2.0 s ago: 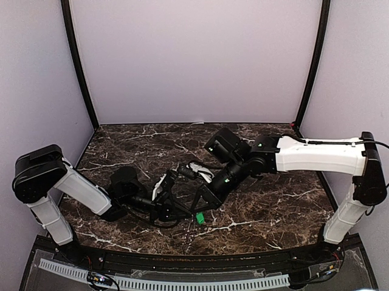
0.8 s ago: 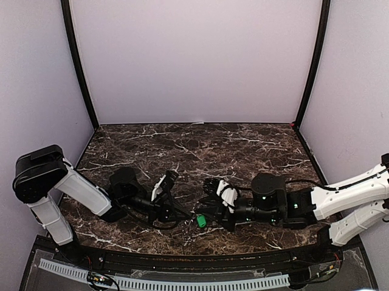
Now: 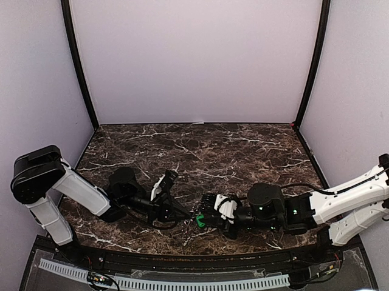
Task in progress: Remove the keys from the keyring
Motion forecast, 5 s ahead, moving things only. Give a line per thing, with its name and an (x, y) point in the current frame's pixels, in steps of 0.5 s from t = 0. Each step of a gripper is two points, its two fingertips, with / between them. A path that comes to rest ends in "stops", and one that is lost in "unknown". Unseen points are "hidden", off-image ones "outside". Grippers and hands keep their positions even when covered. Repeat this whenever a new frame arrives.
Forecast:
metal ring disc with small keyrings: (190, 224) (190, 225) (190, 226) (188, 227) (186, 231) (188, 229) (189, 226) (190, 224) (189, 222) (184, 220) (182, 219)
key with green tag: (200, 220) (200, 220) (197, 223) (194, 225) hidden (198, 218) (199, 217) (201, 215) (201, 214) (195, 213) (192, 213)
key with blue tag: hidden hidden hidden hidden hidden hidden hidden hidden (196, 220) (191, 218) (189, 218)
left gripper: (191, 215)/(190, 218) (191, 215)/(190, 218) (191, 216)/(190, 218) (191, 217)/(190, 219) (189, 217)/(188, 220) (190, 215)/(189, 217) (191, 212)/(191, 215) (192, 211)/(191, 213) (191, 211)/(190, 213) (184, 210)/(183, 212) (181, 209)/(181, 211)
right gripper: (199, 217)/(201, 221) (199, 214)/(201, 218) (196, 214)/(198, 218) (195, 216)/(196, 220) (192, 220)/(193, 224) (193, 219)/(194, 222) (197, 214)/(199, 219) (201, 209)/(204, 216) (199, 200)/(208, 215) (201, 202)/(204, 213) (197, 214)/(196, 219)

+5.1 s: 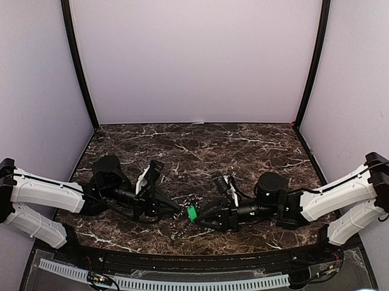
metal ring disc with small keyrings: (182, 218) (182, 218) (182, 216) (184, 213) (185, 213) (186, 215) (184, 216) (181, 215) (179, 214) (176, 214) (173, 213)
key with green tag: (192, 213) (191, 210) (191, 207) (194, 205) (193, 202) (196, 202) (191, 209) (188, 212) (186, 212) (181, 214) (178, 214)
key with blue tag: (188, 218) (187, 218) (183, 217) (189, 211) (191, 210) (193, 212) (192, 210) (191, 207) (190, 204) (187, 204) (186, 204)
left gripper: (181, 209)/(181, 211) (181, 208)/(180, 210) (182, 206)/(181, 208) (184, 203)/(183, 206) (184, 203)/(184, 206) (187, 201)/(186, 204) (184, 203)/(183, 205) (181, 202)/(180, 205) (178, 200)/(177, 202) (175, 200)/(175, 203) (172, 200)/(172, 203)
right gripper: (196, 216)/(194, 221) (192, 216)/(191, 219) (190, 213)/(189, 216) (194, 210)/(194, 213) (194, 207)/(194, 210) (197, 208)/(197, 211) (193, 215)/(192, 217) (189, 218)/(189, 220) (187, 218)/(187, 220) (182, 220)/(182, 222) (180, 218)/(180, 222)

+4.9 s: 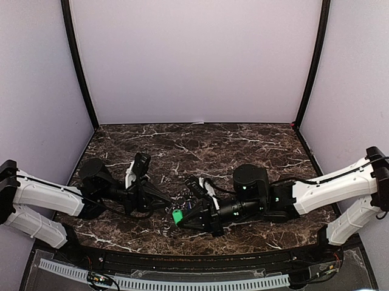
metal ring disc with small keyrings: (173, 215) (174, 210) (173, 209) (172, 210) (173, 212) (173, 217) (178, 223) (188, 232) stops
key with green tag: (177, 216) (180, 207) (182, 202) (181, 203) (179, 203) (178, 204) (183, 211) (193, 219) (198, 222) (203, 224) (200, 221)
key with blue tag: (187, 206) (186, 198) (186, 195) hidden hidden (182, 202) hidden hidden hidden (198, 225) (196, 222)
left gripper: (173, 202)/(172, 204) (172, 196)/(171, 199) (172, 193)/(171, 196) (172, 193)/(171, 195) (171, 193)/(171, 196) (171, 193)/(170, 198) (172, 192)/(169, 201) (177, 193)/(174, 204) (183, 201)/(180, 211) (189, 209)/(186, 218) (190, 208)/(188, 216)
right gripper: (178, 223)/(178, 226) (186, 205)/(184, 213) (184, 193)/(183, 201) (176, 191)/(176, 194) (174, 191)/(174, 194) (172, 192)/(172, 195) (177, 199)/(177, 202) (185, 209)/(187, 212) (189, 212)/(192, 214) (194, 214)/(196, 216) (191, 212)/(194, 214)

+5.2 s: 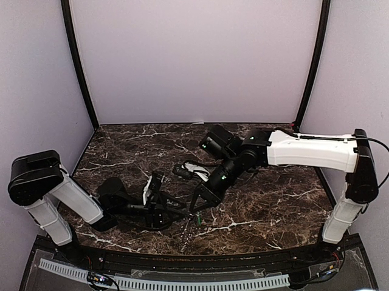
metal ring disc with small keyrings: (188, 232) (190, 232) (196, 230) (195, 233) (192, 235) (189, 240) (188, 240) (187, 242) (184, 243) (190, 244) (189, 241)
key with green tag: (198, 220) (198, 220) (200, 218) (197, 222) (196, 223) (195, 229) (194, 231) (193, 231) (194, 232) (196, 232) (198, 225)
key with blue tag: (195, 221) (195, 221) (194, 220) (193, 223) hidden hidden hidden hidden hidden hidden (193, 229)
left gripper: (188, 206)/(187, 215) (191, 209)/(190, 213) (191, 212)/(190, 214) (191, 212)/(190, 214) (190, 213)/(190, 216) (192, 219)/(191, 222) stops
right gripper: (190, 210)/(193, 212) (191, 210)/(193, 212) (191, 209)/(193, 211) (195, 207)/(196, 210) (208, 212)/(208, 214) (200, 220)/(201, 224) (195, 222)/(195, 226) (192, 226)/(193, 230) (190, 229)/(191, 234) (190, 229)/(191, 234) (192, 224)/(194, 229)

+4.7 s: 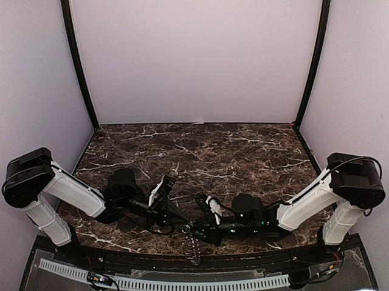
metal ring disc with small keyrings: (191, 243) (187, 240) (191, 228) (194, 227) (196, 215) (193, 223) (190, 231) (190, 229) (191, 231) (191, 229) (190, 224)
key with green tag: (197, 231) (198, 220) (205, 208) (205, 209) (205, 204) (204, 205) (203, 207) (203, 206) (202, 205) (204, 205) (207, 205)
key with blue tag: hidden (193, 229) (203, 223) (208, 228) (210, 219) (206, 221) (203, 223) (203, 222) (201, 220) stops
left gripper: (190, 221)/(188, 224) (190, 217)/(188, 220) (190, 207)/(188, 210) (185, 200)/(183, 210) (186, 191)/(184, 203) (191, 194)/(188, 207) (196, 199)/(191, 210) (197, 204)/(193, 212) (197, 207)/(195, 211) (198, 205)/(197, 208) (199, 203)/(198, 205)
right gripper: (191, 227)/(193, 232) (193, 223)/(194, 226) (200, 211)/(201, 214) (201, 210)/(202, 213) (200, 206)/(201, 209) (199, 209)/(200, 212) (198, 211)/(199, 214) (198, 210)/(199, 213) (199, 210)/(199, 213) stops

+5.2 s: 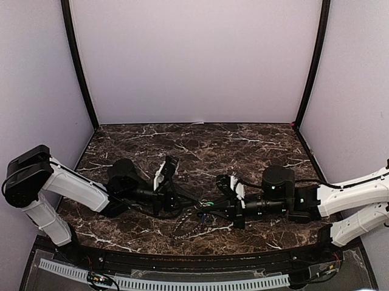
metal ring disc with small keyrings: (190, 222) (186, 224) (186, 212) (176, 198) (173, 203) (177, 204) (176, 205) (172, 214) (169, 212) (177, 211) (173, 212)
key with green tag: (208, 204) (202, 206) hidden (216, 183) (237, 181) stops
key with blue tag: (204, 218) (199, 215) hidden (185, 189) (179, 194) (175, 193) (175, 194) (177, 202) (176, 199) stops
left gripper: (199, 201)/(198, 204) (196, 196)/(196, 199) (192, 189)/(191, 192) (177, 174)/(177, 177) (172, 176)/(171, 178) (171, 180)/(171, 183) (170, 181)/(170, 184) (171, 186)/(171, 189) stops
right gripper: (202, 208)/(202, 211) (198, 209)/(199, 212) (195, 204)/(196, 207) (212, 185)/(213, 188) (235, 178)/(236, 181) (232, 176)/(235, 187) (220, 172)/(227, 187) (190, 197)/(186, 206) (177, 195)/(175, 202) stops

